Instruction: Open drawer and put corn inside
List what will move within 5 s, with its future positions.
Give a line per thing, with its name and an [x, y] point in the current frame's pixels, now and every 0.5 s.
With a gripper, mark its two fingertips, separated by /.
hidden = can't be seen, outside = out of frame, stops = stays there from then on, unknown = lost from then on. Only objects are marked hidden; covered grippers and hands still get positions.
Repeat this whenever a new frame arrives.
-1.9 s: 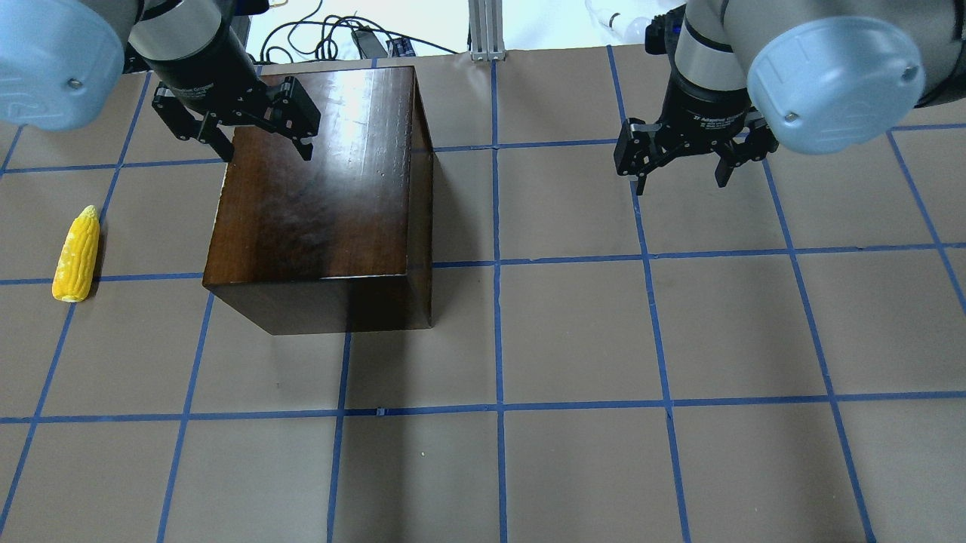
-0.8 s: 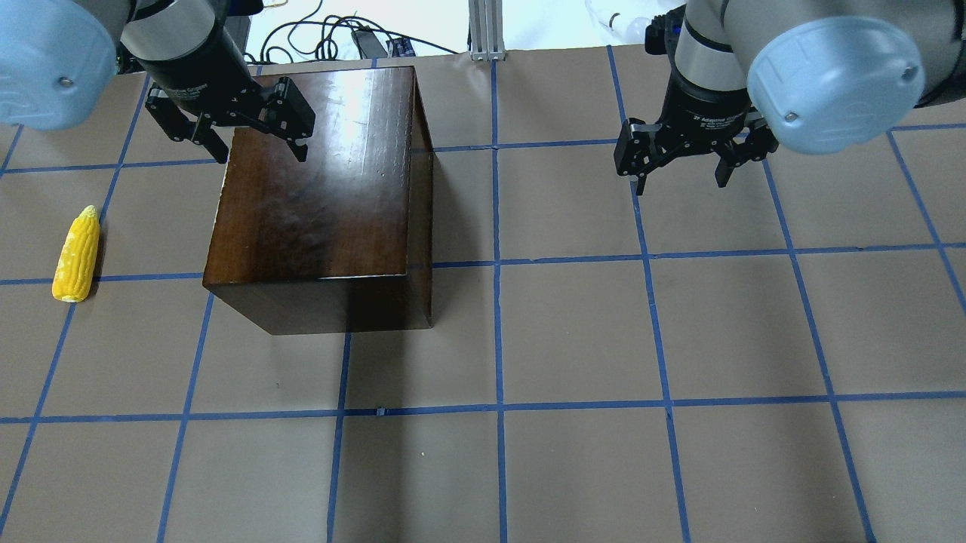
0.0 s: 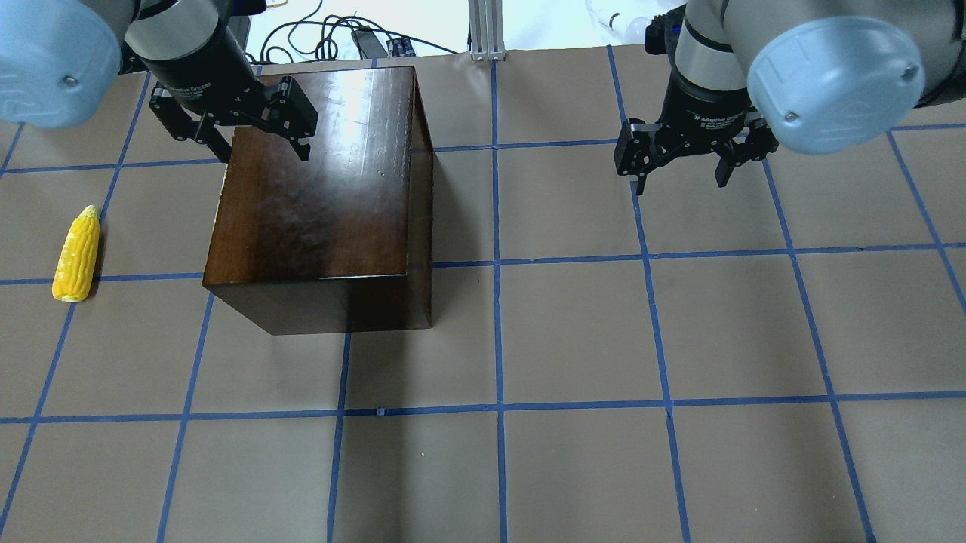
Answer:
robot's left gripper: [232, 157]/[304, 155] [235, 160]/[307, 158] [235, 160]/[307, 158] [222, 158]/[294, 154] [156, 150]/[223, 142] [95, 164]/[158, 156] [103, 170]/[157, 168] [141, 181]/[189, 177] [161, 191]/[206, 185] [174, 196]/[218, 188] [183, 204]/[226, 195]

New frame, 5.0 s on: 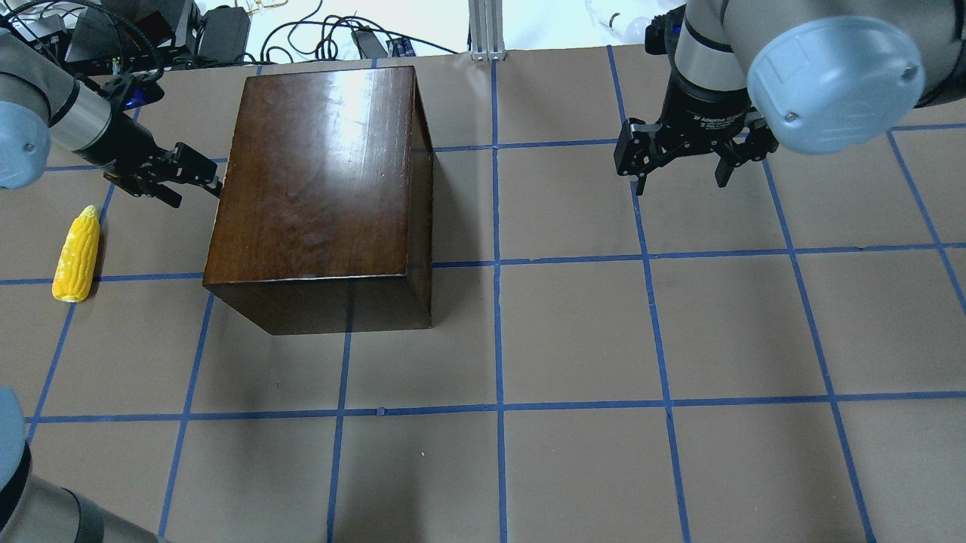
wooden drawer with handle: hidden hidden hidden hidden [254, 198] [245, 199] [236, 199] [228, 199] [218, 200] stops
robot's left gripper: [183, 203]/[225, 195] [189, 210]/[231, 201] [192, 213]/[233, 204] [189, 212]/[230, 204] [180, 209]/[221, 201] [169, 209]/[211, 201] [158, 211]/[200, 202] [151, 211]/[193, 203] [136, 208]/[179, 201] [133, 207]/[177, 200] [125, 210]/[169, 202]

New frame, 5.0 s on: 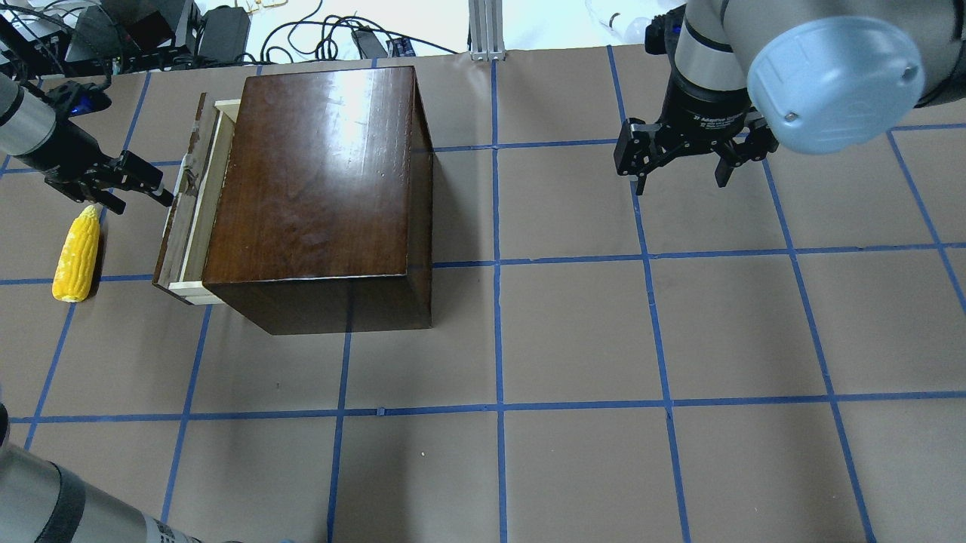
wooden drawer with handle: [216, 201] [216, 201] [216, 201] [216, 201] [216, 201] [214, 201] [206, 201] [195, 202] stops
robot's left gripper: [126, 210]/[170, 202] [130, 209]/[175, 201] [143, 212]/[186, 202] [144, 214]/[186, 204] [143, 215]/[185, 205] [139, 210]/[181, 202] [129, 211]/[171, 204] [112, 209]/[155, 203] [63, 197]/[111, 192] [15, 203]/[66, 195] [30, 231]/[80, 221]

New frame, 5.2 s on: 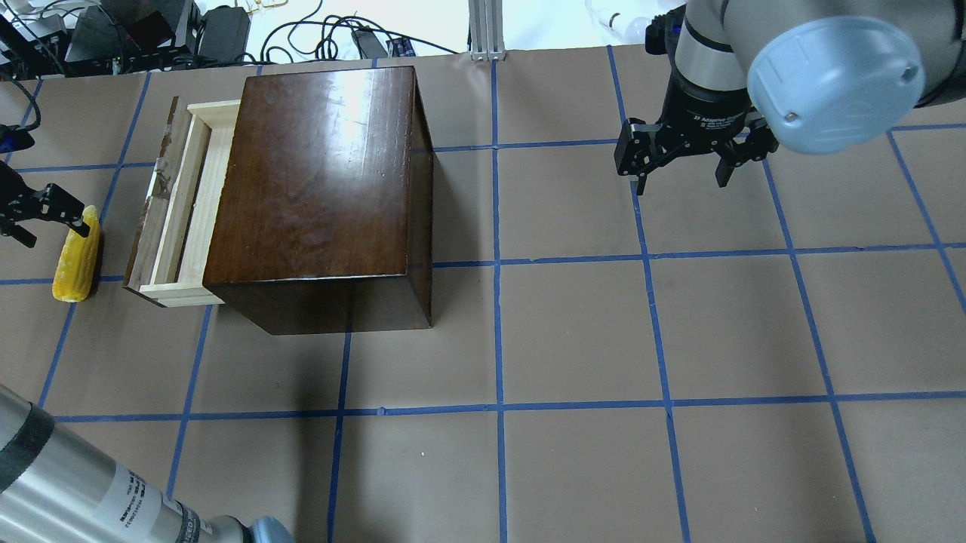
yellow corn cob: [77, 255] [77, 255] [77, 250] [58, 204] [39, 159] [84, 124] [158, 146] [187, 172] [200, 185] stops
robot's left gripper: [36, 243]/[85, 233] [53, 251]/[101, 242] [71, 248]/[98, 242] [59, 209]/[81, 205] [36, 151]/[56, 148] [88, 115]/[103, 112] [164, 138]/[179, 135] [191, 166]/[205, 163] [201, 179]/[219, 175] [173, 170]/[222, 160] [149, 141]/[206, 132]

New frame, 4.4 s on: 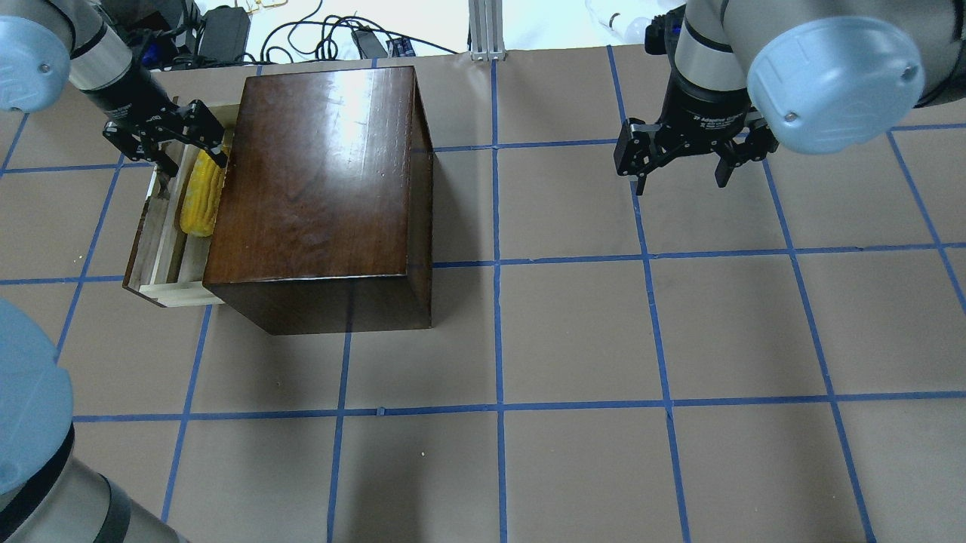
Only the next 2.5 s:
robot's left gripper: [181, 173]/[222, 165] [153, 148]/[209, 139] [159, 112]/[225, 112] [221, 119]/[289, 118] [238, 152]/[310, 150] [234, 174]/[307, 173]

